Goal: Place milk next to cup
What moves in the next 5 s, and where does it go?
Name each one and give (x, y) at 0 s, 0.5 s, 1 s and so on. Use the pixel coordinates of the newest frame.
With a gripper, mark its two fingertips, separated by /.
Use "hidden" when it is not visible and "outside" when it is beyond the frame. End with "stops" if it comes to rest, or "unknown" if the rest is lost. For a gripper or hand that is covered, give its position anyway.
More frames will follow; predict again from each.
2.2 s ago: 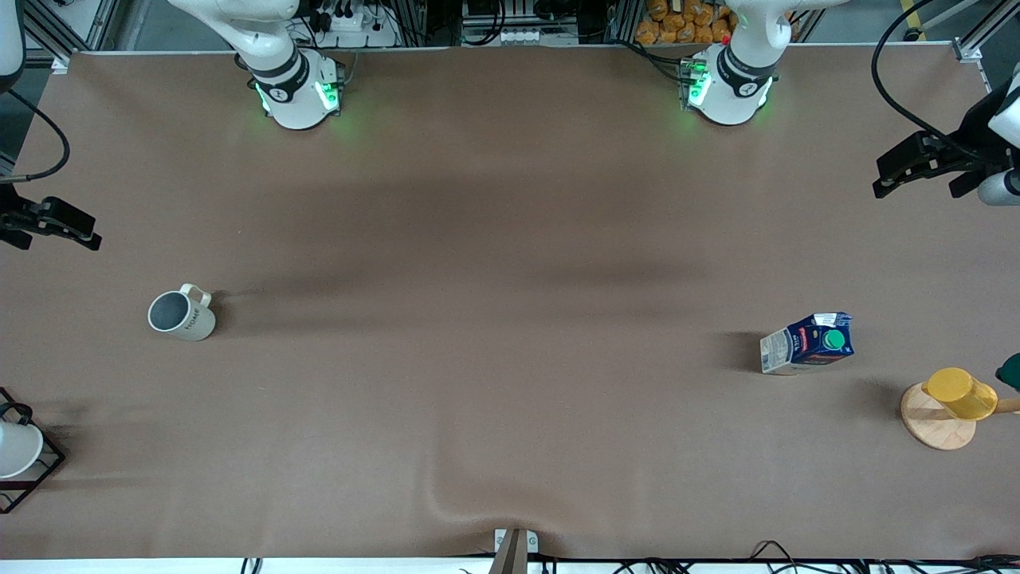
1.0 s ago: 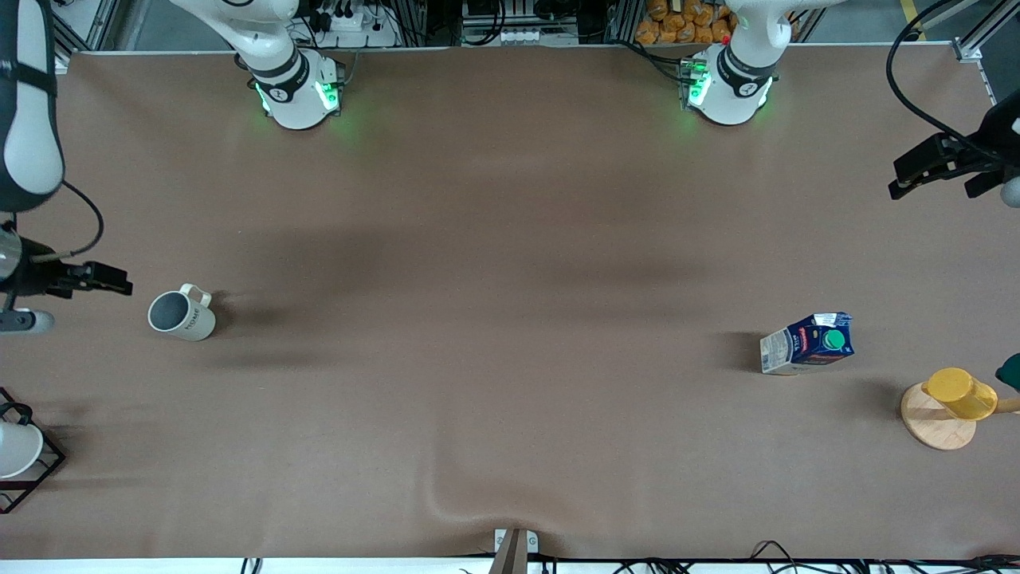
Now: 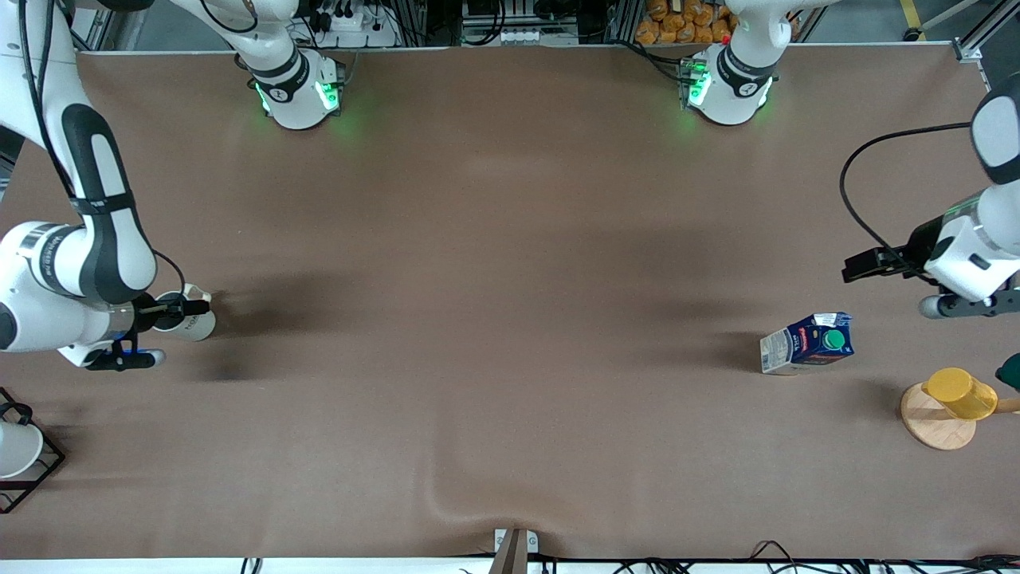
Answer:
white cup with grey inside: (182, 312) (181, 315) (180, 317) (153, 322) (146, 327) (230, 340) (366, 358) (413, 346) (461, 335) (496, 327) (500, 327)
blue and white milk carton: (806, 343) (806, 343) (806, 343) (806, 343) (806, 343) (809, 343) (814, 342) (809, 313) (804, 283) (789, 260) (751, 252)
robot's left gripper: (847, 278)/(901, 274) (826, 312)/(877, 307) (822, 321)/(870, 317) (814, 334)/(864, 332) (811, 337)/(861, 334) (811, 337)/(848, 335) (822, 335)/(852, 333) (836, 294)/(869, 292) (823, 262)/(858, 260) (794, 250)/(828, 246) (761, 244)/(795, 240)
robot's right gripper: (162, 308)/(204, 306) (183, 308)/(215, 306) (192, 312)/(195, 312) (147, 314)/(150, 313) (144, 308)/(147, 306) (210, 323)/(212, 320) (369, 334)/(370, 331) (474, 316)/(474, 313) (492, 307)/(492, 305) (491, 312)/(492, 307) (488, 328)/(491, 291)

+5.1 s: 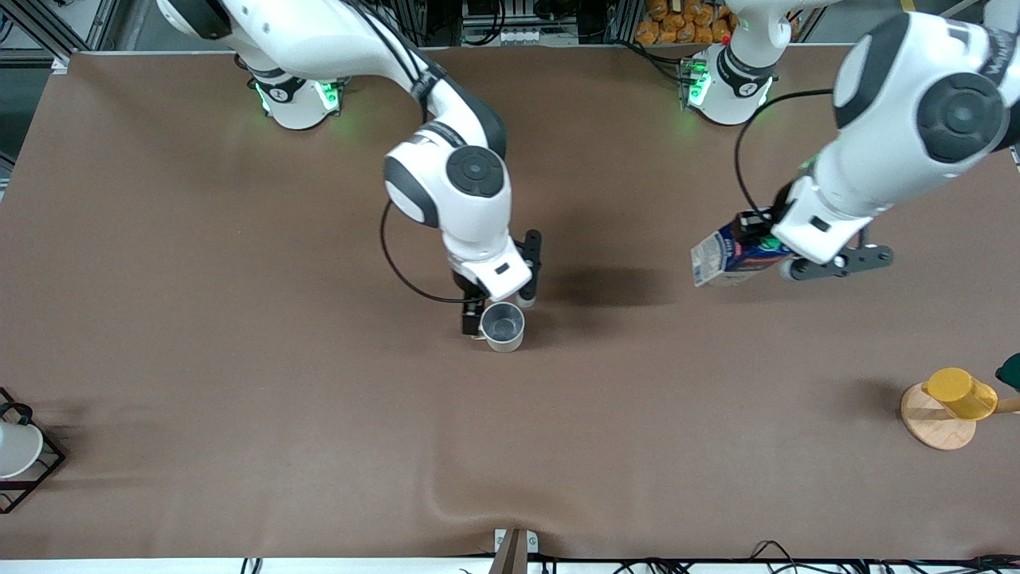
blue and white milk carton: (739, 250) (645, 234) (551, 217) (525, 239) (513, 252) (509, 258) stops
robot's left gripper: (739, 239)/(772, 233) (637, 211)/(670, 204) (536, 201)/(567, 198) (500, 217)/(529, 215) (506, 244)/(534, 241) (495, 253)/(523, 250) (481, 253)/(527, 249) (492, 245)/(544, 238) (611, 275)/(665, 253) (705, 244)/(767, 227) (778, 180)/(846, 177)
robot's right gripper: (472, 329)/(479, 285) (311, 389)/(350, 346) (214, 399)/(270, 371) (154, 350)/(214, 329) (135, 299)/(196, 286) (86, 248)/(148, 241) (69, 219)/(134, 212) (57, 223)/(121, 218) (38, 222)/(103, 218) (25, 220)/(90, 216) (55, 221)/(118, 219)

